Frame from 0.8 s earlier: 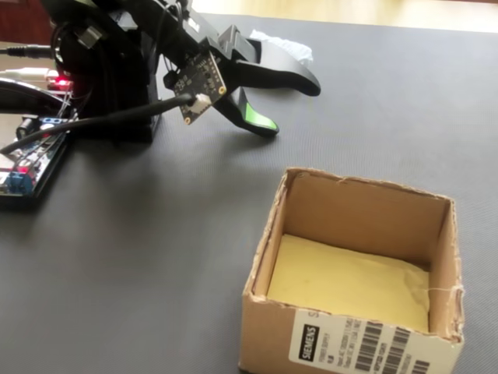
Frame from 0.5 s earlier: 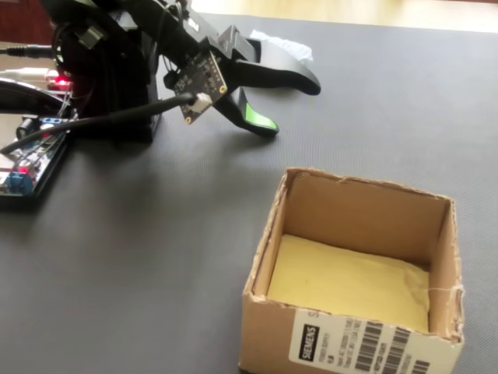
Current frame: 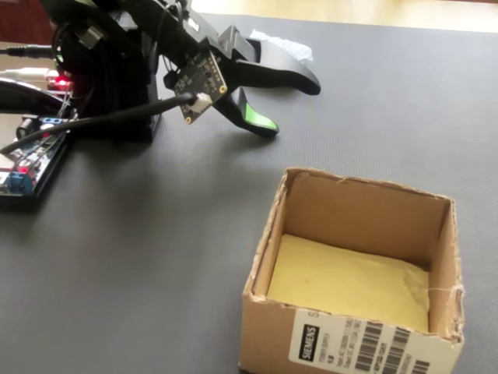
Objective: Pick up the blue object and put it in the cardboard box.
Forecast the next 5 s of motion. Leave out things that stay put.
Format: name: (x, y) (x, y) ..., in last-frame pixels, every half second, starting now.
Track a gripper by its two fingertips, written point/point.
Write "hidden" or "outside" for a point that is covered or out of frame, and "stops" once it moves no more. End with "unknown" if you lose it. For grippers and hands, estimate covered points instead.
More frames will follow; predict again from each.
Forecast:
black robot gripper: (275, 132)/(317, 92) (275, 132)/(317, 92) (275, 132)/(317, 92) (275, 132)/(317, 92) (275, 132)/(317, 92) (271, 124)/(310, 81) (263, 110)/(298, 64) (255, 96)/(286, 46) (251, 82)/(286, 36) (248, 72)/(287, 33) (251, 77)/(287, 47)

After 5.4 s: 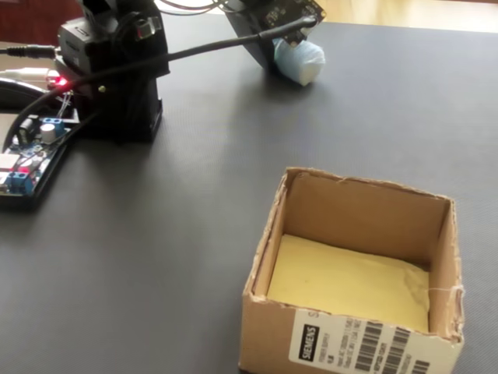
light blue yarn spool: (296, 58) (330, 44) (360, 38) (361, 91) (362, 144) (358, 193) (350, 241) (343, 278) stops
black robot gripper: (275, 73)/(305, 46) (310, 58)/(338, 20) (345, 55)/(380, 13) (341, 103)/(387, 72) (337, 151)/(395, 131) (348, 149)/(406, 122) (370, 113)/(421, 67) (380, 88)/(425, 28) (343, 106)/(387, 52) (306, 123)/(349, 76) (277, 136)/(318, 95)

